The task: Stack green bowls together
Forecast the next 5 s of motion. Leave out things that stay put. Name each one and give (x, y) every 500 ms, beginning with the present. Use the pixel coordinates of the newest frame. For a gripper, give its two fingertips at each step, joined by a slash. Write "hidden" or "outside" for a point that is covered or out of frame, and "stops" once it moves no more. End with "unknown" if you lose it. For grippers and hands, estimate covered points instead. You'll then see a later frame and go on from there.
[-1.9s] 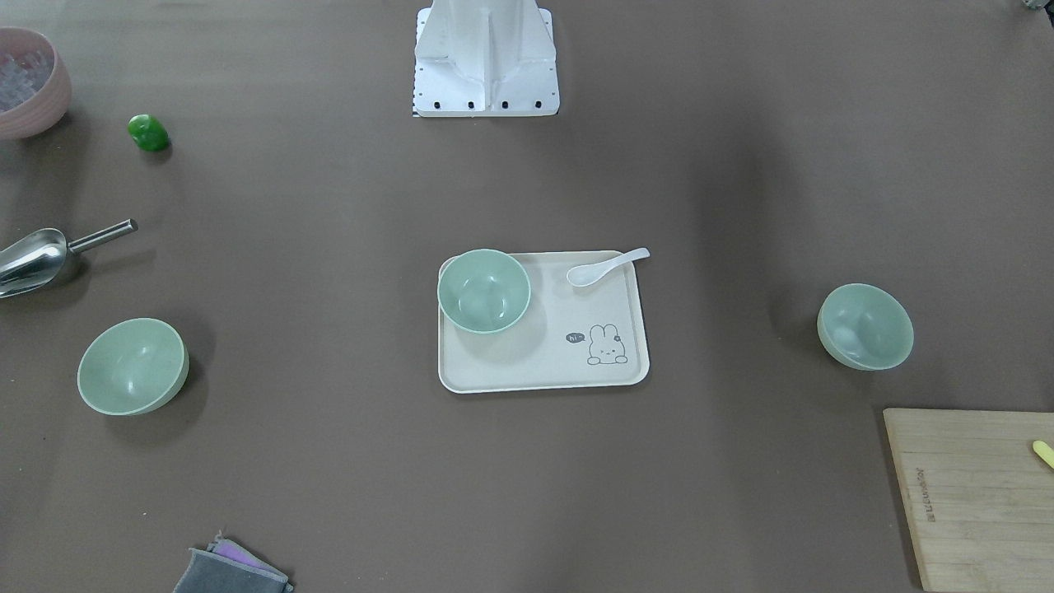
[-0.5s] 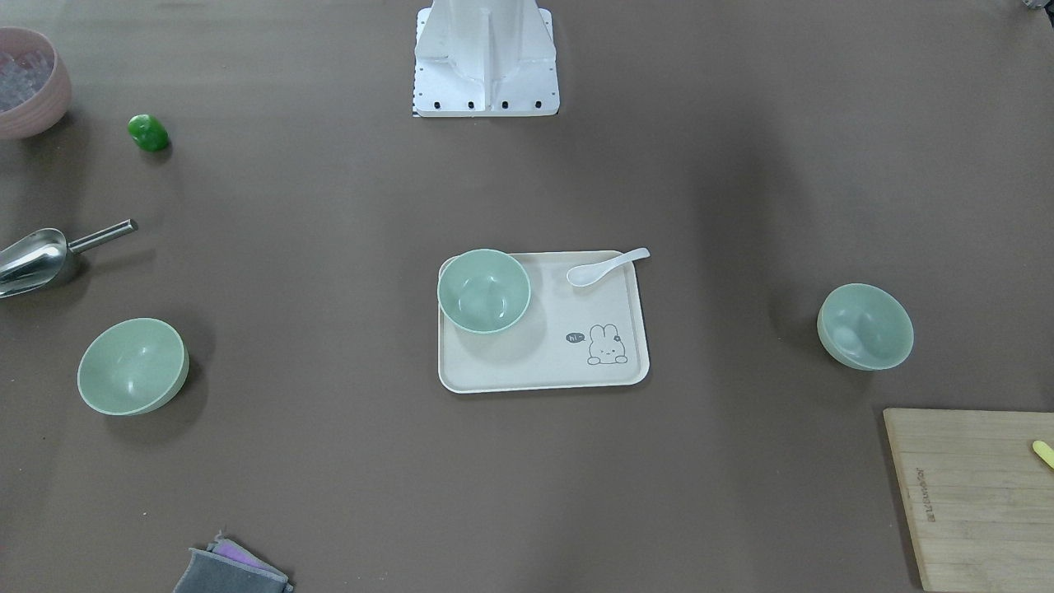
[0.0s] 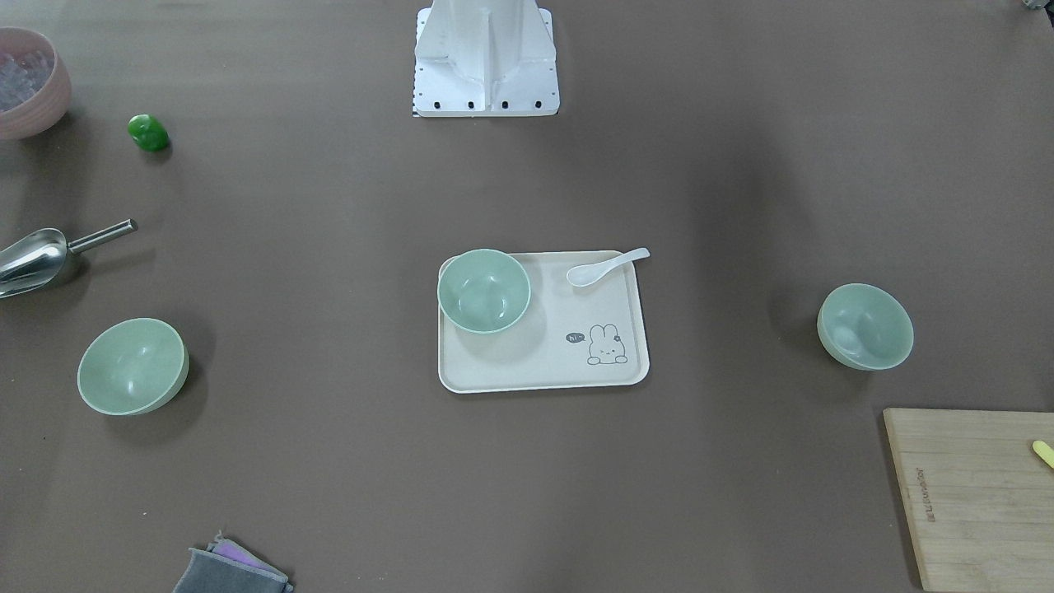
green bowl: (865, 326) (865, 326) (865, 326) (865, 326) (865, 326) (865, 326) (857, 322) (848, 316) (799, 306) (681, 288) (578, 273)
robot's left gripper: outside outside (1043, 305)/(981, 300) (961, 324)/(910, 322) (936, 329)/(891, 327) (923, 330)/(897, 329) (914, 327)/(907, 327) (904, 323)/(902, 323) (874, 310)/(871, 309) (754, 292)/(751, 292) (619, 265)/(616, 265)

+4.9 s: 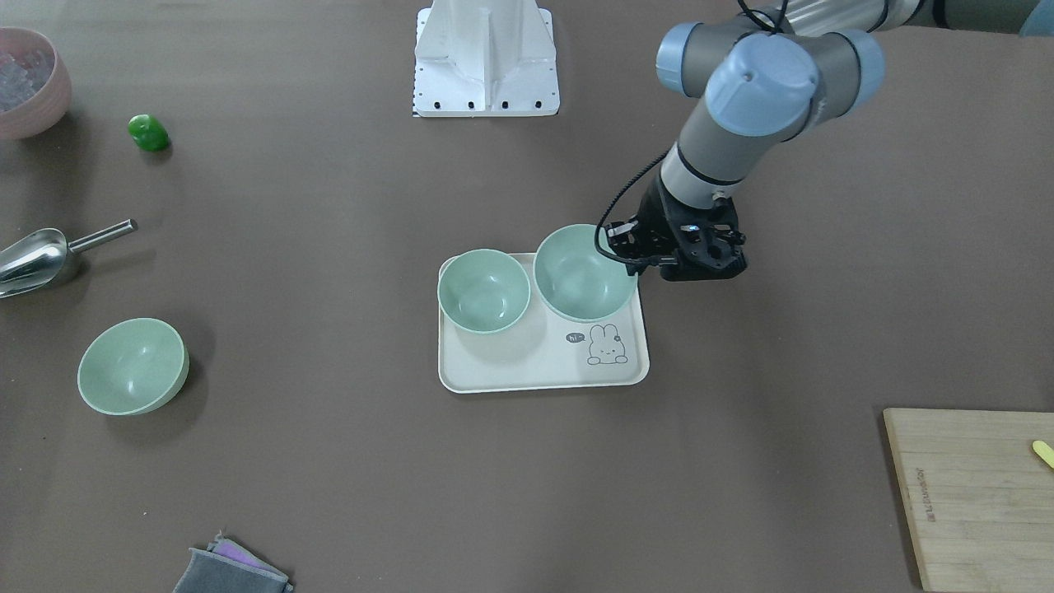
green bowl: (585, 273) (548, 273) (511, 273) (484, 276) (483, 283) stops
robot's left gripper: (636, 268)/(633, 268) (555, 264)/(552, 264) (538, 261)/(535, 261) (536, 261)/(533, 262) (532, 271)/(530, 272) (541, 278)/(521, 280) (601, 283)/(541, 284) (787, 297)/(724, 285) (979, 297)/(912, 283) (1003, 279)/(939, 269) (1004, 279)/(940, 268)
robot's right gripper: outside outside outside outside outside outside outside outside (48, 317)/outside (74, 341)/(14, 333) (90, 368)/(52, 361)

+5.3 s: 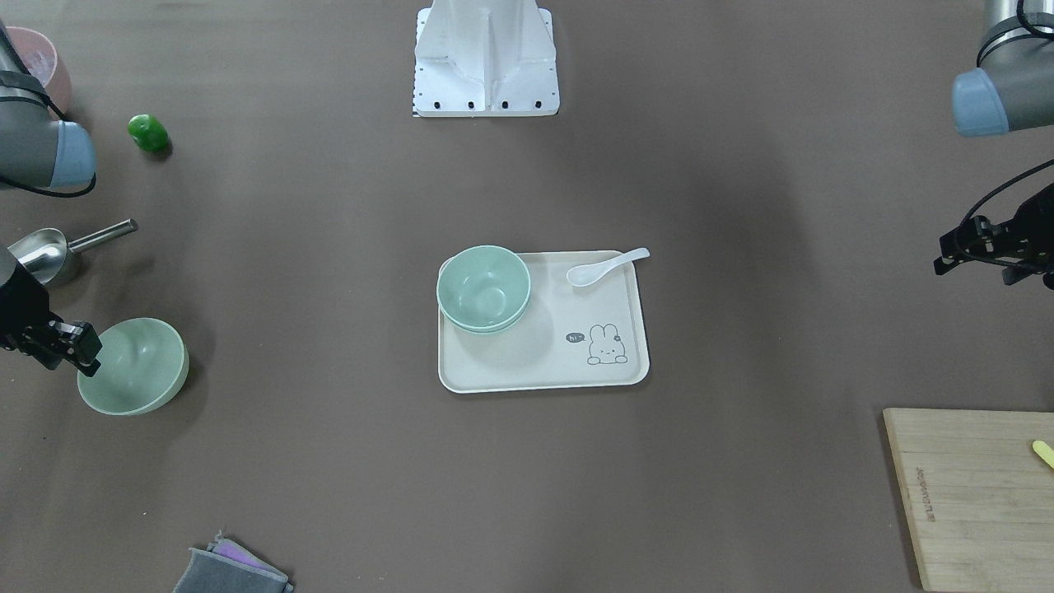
green bowl: (133, 366) (133, 366) (133, 366) (132, 364) (192, 351) (294, 321) (391, 285) (454, 259) (466, 262) (479, 264) (482, 268)
robot's right gripper: (97, 374)/(63, 368) (93, 370)/(72, 366) (96, 364)/(78, 360) (94, 360)/(91, 360) (131, 353)/(128, 352) (250, 320)/(246, 319) (353, 282)/(350, 281) (412, 255)/(409, 254) (438, 255)/(435, 255) (438, 262)/(435, 262) (436, 264)/(433, 264)

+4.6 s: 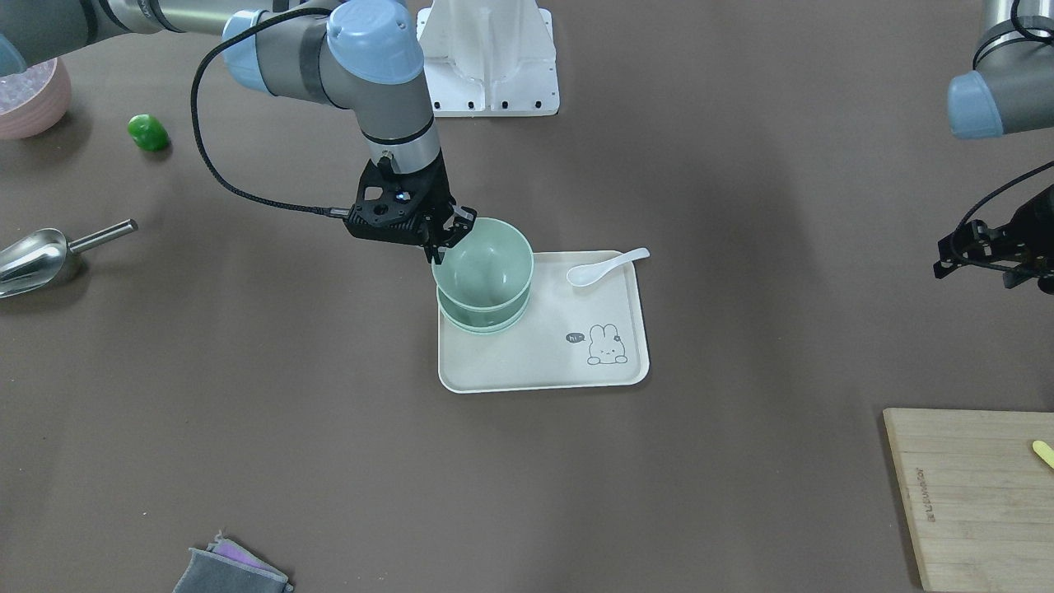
robot's left gripper: (1005, 282)/(940, 272) (1004, 282)/(939, 272) (1004, 282)/(939, 272) (1004, 282)/(939, 272) (1003, 282)/(939, 272) (1004, 282)/(939, 272) (1007, 268)/(944, 261) (1024, 257)/(962, 251) outside/(1030, 217) outside outside
robot's right gripper: (438, 263)/(434, 262) (436, 265)/(432, 265) (442, 276)/(438, 276) (439, 278)/(436, 278) (447, 278)/(431, 276) (450, 285)/(392, 277) (327, 326)/(260, 318) (130, 341)/(50, 344) outside outside outside

